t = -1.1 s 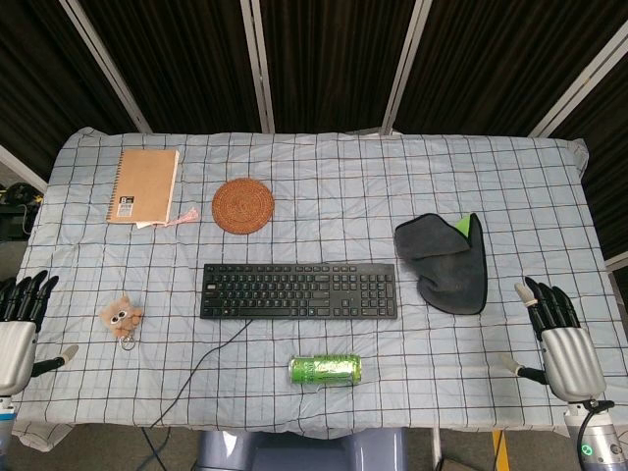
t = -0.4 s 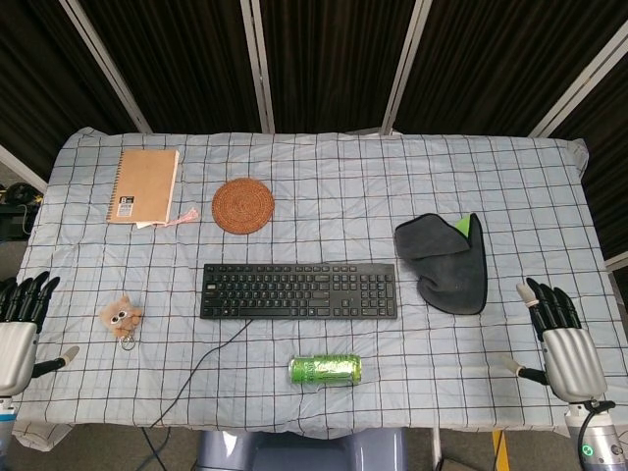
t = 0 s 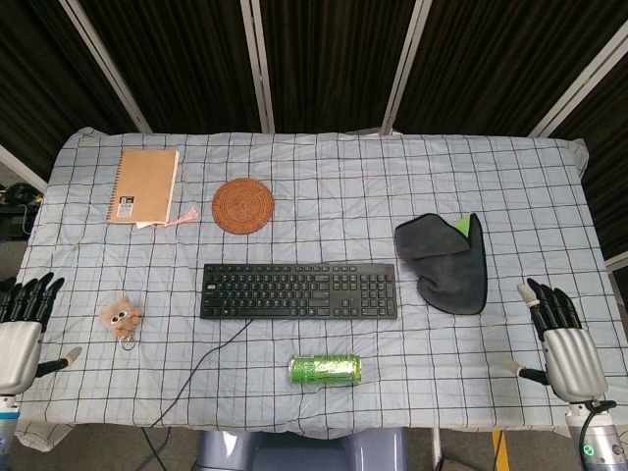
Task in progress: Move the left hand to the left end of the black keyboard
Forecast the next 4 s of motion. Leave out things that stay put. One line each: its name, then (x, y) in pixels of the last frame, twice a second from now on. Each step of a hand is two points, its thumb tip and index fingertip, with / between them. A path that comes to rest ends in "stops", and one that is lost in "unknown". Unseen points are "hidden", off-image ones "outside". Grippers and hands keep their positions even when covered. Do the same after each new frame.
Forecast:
left robot hand: (80, 349)/(63, 280) (92, 308)/(90, 256) (129, 285)/(141, 250) (168, 285)/(182, 258) (187, 289)/(200, 264) (196, 290)/(205, 266) (200, 292)/(208, 269) (201, 294)/(208, 269) (203, 290)/(213, 265)

